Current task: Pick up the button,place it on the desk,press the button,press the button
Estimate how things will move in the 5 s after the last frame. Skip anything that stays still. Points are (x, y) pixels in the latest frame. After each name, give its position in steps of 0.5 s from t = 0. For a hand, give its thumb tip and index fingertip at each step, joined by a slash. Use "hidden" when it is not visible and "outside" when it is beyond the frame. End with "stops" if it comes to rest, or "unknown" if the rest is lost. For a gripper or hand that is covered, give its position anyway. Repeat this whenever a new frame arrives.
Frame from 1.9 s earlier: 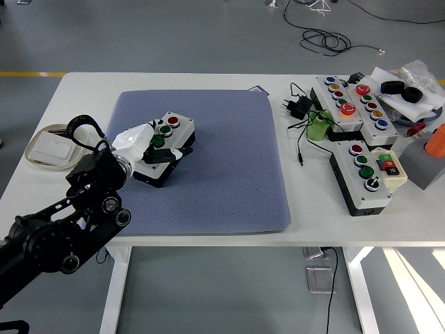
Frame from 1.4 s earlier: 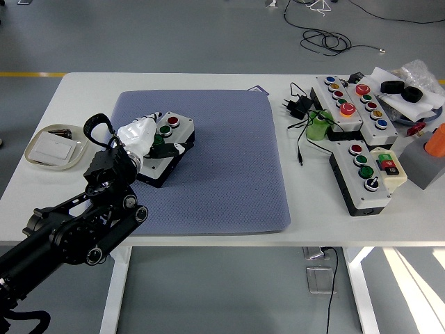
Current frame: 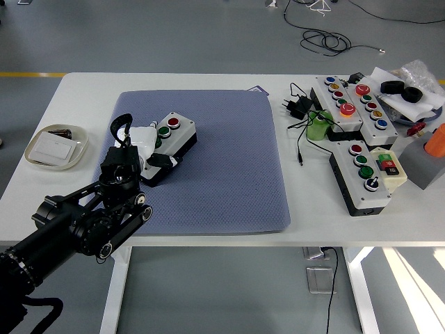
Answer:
grey push-button control box: (163, 149) (161, 148) (167, 139) (188, 141) (209, 155) (207, 167) (208, 170) (204, 175) (203, 174) (197, 168) (194, 169)
white and black robot hand: (181, 159)/(156, 124) (175, 157)/(156, 127) (180, 149)/(159, 115) (197, 154)/(186, 116) (214, 171)/(216, 128) (212, 184)/(219, 142) (213, 187)/(222, 145) (209, 191)/(216, 151) (209, 188)/(216, 148) (198, 183)/(213, 138) (188, 182)/(206, 138)

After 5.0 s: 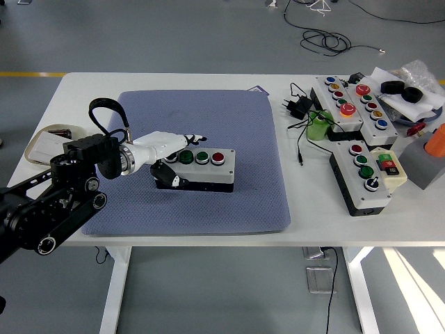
white and black robot hand: (188, 182)/(206, 138) (188, 125)/(198, 70) (191, 144)/(197, 114) (200, 168)/(207, 148) (201, 175)/(209, 154) (196, 173)/(206, 153) (190, 176)/(201, 156) (194, 173)/(204, 150) (205, 170)/(215, 150) (209, 176)/(218, 155) (208, 180)/(217, 156)

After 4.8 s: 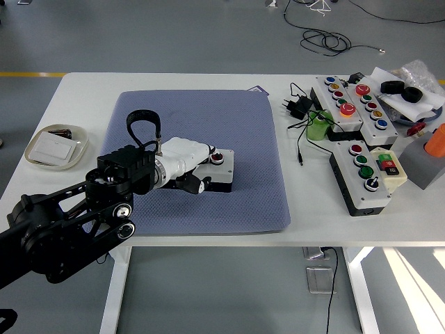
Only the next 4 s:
white and black robot hand: (209, 179)/(218, 156) (205, 181)/(215, 157) (216, 124)/(214, 85) (168, 41)/(152, 25) (113, 51)/(125, 59) (111, 60)/(127, 69) (115, 62)/(133, 70) (99, 65)/(118, 72) (89, 68)/(108, 76)

